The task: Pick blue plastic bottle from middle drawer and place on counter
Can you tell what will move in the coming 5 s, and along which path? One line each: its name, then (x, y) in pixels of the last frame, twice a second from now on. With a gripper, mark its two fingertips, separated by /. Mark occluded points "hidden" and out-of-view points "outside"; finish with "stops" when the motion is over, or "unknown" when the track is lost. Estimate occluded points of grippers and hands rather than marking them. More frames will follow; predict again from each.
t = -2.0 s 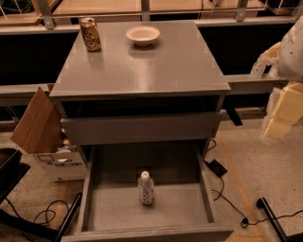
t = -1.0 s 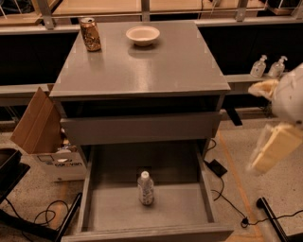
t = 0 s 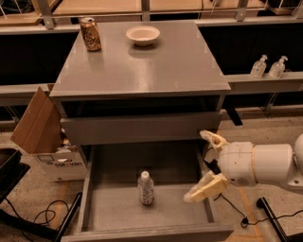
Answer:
robot gripper with yellow fingers: (185, 199)/(201, 133) (180, 198)/(196, 133) (174, 199)/(191, 138) (156, 202)/(174, 150) (148, 203)/(167, 156) (143, 204)/(161, 161) (137, 207)/(153, 164) (133, 202)/(146, 170) (128, 197)/(138, 175) (129, 195)/(138, 175) (130, 192)/(139, 173)

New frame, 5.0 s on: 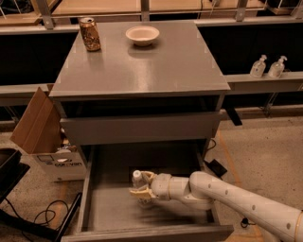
clear plastic water bottle: (142, 188) (147, 169) (165, 135) (182, 92) (191, 43) (176, 34) (162, 43) (161, 43) (162, 46) (161, 47) (160, 49)
robot gripper with yellow fingers: (130, 192)/(139, 173) (134, 170)/(144, 154) (149, 134)/(162, 117) (164, 90)/(178, 73) (171, 37)/(185, 25) (158, 26)/(170, 17) (148, 33)/(158, 26) (147, 35)/(157, 28) (147, 39)/(157, 32) (146, 41)/(156, 33) (144, 44)/(154, 35)

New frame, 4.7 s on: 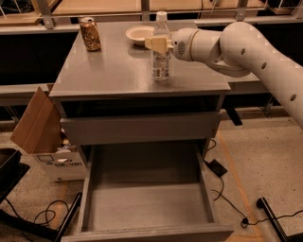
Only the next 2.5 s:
clear plastic water bottle: (161, 48) (160, 50) (158, 52) (156, 53) (154, 54) (153, 54)
robot gripper with yellow fingers: (145, 42)/(155, 34) (144, 45)/(153, 36) (142, 48)/(151, 39) (137, 51)/(151, 37) (132, 55)/(150, 35) (129, 58)/(150, 34)

